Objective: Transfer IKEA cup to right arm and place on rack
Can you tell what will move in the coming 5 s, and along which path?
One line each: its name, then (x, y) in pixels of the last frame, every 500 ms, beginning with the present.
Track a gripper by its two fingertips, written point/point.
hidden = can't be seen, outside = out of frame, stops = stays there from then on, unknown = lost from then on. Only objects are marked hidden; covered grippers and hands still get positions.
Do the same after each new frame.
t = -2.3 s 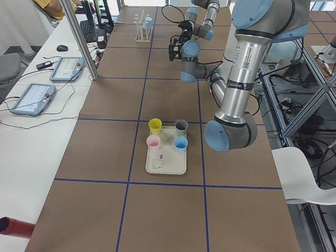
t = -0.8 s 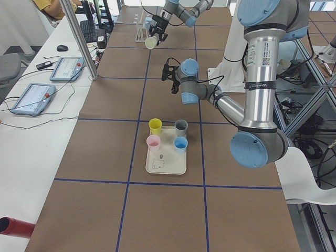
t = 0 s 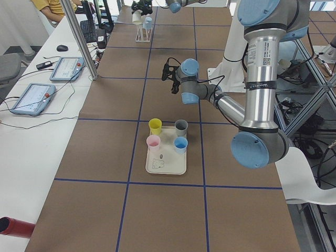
cream cup: (138, 17) (136, 15) (134, 13) (133, 11) (134, 13) (135, 15) (136, 17) (136, 19) stops
robot's left gripper: (172, 90)/(175, 76) (172, 89)/(175, 75) (172, 89)/(175, 75) (172, 89)/(175, 75) (172, 89)/(175, 75) (172, 89)/(175, 75) (172, 88)/(175, 75) (172, 88)/(175, 74) (172, 88)/(175, 74) (172, 89)/(175, 76) (166, 106)/(171, 93)
robot's right gripper: (140, 18)/(133, 15) (135, 4)/(128, 4) (134, 5)/(128, 5) (134, 8)/(128, 8) (136, 9)/(130, 9) (137, 11)/(131, 11) (138, 12)/(132, 12) (138, 12)/(132, 12) (139, 11)/(131, 12) (139, 11)/(130, 11) (143, 16)/(135, 12)

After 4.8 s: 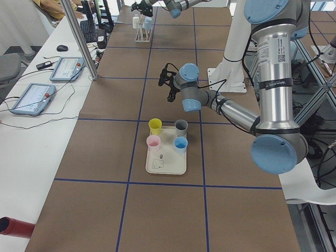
pink cup: (153, 143) (153, 143) (153, 143) (153, 143) (153, 143) (153, 143) (153, 143) (153, 143) (153, 141) (153, 131) (153, 111)
robot's left gripper: (169, 98)/(173, 84) (160, 124)/(167, 111) (157, 142)/(164, 129) (148, 145)/(155, 131) (145, 148)/(151, 135) (146, 152)/(150, 142) (146, 150)/(149, 143) (148, 148)/(151, 143) (150, 147)/(151, 144) (150, 144)/(150, 144) (147, 129)/(147, 129)
robot's right gripper: (141, 14)/(132, 11) (150, 22)/(141, 16) (161, 34)/(153, 27) (167, 41)/(158, 34) (168, 42)/(159, 36) (168, 42)/(159, 36) (168, 42)/(159, 36) (168, 42)/(159, 36) (167, 42)/(159, 36) (168, 42)/(159, 36) (171, 47)/(162, 41)

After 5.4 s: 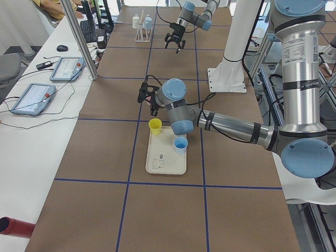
pink cup: (153, 97) (161, 66) (167, 57) (172, 53) (176, 54) (178, 55) stops
robot's left gripper: (152, 104)/(152, 104) (164, 74)/(164, 73) (169, 60)/(169, 60) (174, 60)/(174, 59) (178, 61)/(178, 61) (181, 61)/(181, 61) stops
robot's right gripper: (177, 54)/(167, 50) (184, 60)/(173, 56) (188, 63)/(177, 59) (190, 62)/(179, 59) (191, 61)/(179, 58) (190, 61)/(179, 58) stops

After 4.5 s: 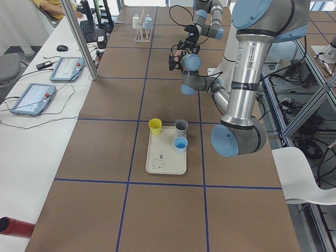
pink cup: (180, 55) (179, 55) (179, 54) (174, 53) (164, 50) (155, 46) (150, 34) (145, 22) (144, 13) stops
robot's left gripper: (181, 63)/(181, 62) (181, 63)/(181, 62) (181, 64)/(181, 59) (177, 73)/(178, 59) (173, 86)/(176, 72) stops
robot's right gripper: (190, 60)/(179, 57) (189, 59)/(180, 57) (188, 59)/(179, 56) (187, 59)/(178, 56) (173, 58)/(166, 54) (159, 50)/(152, 45) (152, 37)/(145, 32) (148, 21)/(142, 18) (146, 9)/(141, 8) (147, 9)/(141, 9) (148, 12)/(142, 11)

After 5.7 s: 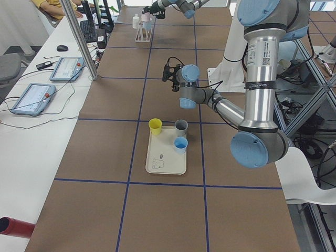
pink cup: (146, 17) (146, 18) (146, 19) (147, 21) (147, 25) stops
robot's left gripper: (173, 86)/(176, 72) (173, 86)/(176, 72) (173, 86)/(176, 72) (173, 86)/(176, 72) (173, 86)/(176, 72) (173, 86)/(176, 72) (172, 95)/(175, 81) (169, 118)/(173, 104) (167, 137)/(171, 124) (169, 148)/(173, 134) (172, 153)/(176, 139)
robot's right gripper: (148, 14)/(143, 14) (149, 15)/(143, 15) (149, 16)/(144, 16) (149, 17)/(144, 16) (149, 17)/(144, 16) (150, 16)/(143, 16) (152, 20)/(144, 16) (157, 31)/(149, 24) (166, 44)/(158, 36) (175, 46)/(166, 40) (179, 45)/(170, 40)

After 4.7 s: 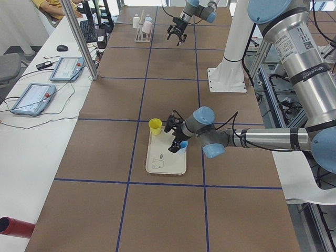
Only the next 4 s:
blue cup: (181, 145) (181, 145) (181, 145) (177, 136) (173, 128) (170, 117) (172, 92) (173, 67) (174, 50)
robot's left gripper: (170, 150)/(174, 136) (173, 153)/(177, 140) (175, 150)/(177, 144) (176, 146)/(176, 145) (171, 141)/(171, 140) (168, 117)/(168, 116) (167, 81)/(167, 81) (173, 59)/(173, 59) (178, 56)/(178, 56)
robot's right gripper: (177, 46)/(168, 40) (180, 45)/(170, 40) (180, 45)/(170, 40) (180, 45)/(170, 40) (180, 46)/(170, 41) (182, 52)/(172, 47) (190, 58)/(179, 54) (193, 61)/(182, 58) (192, 60)/(181, 57)

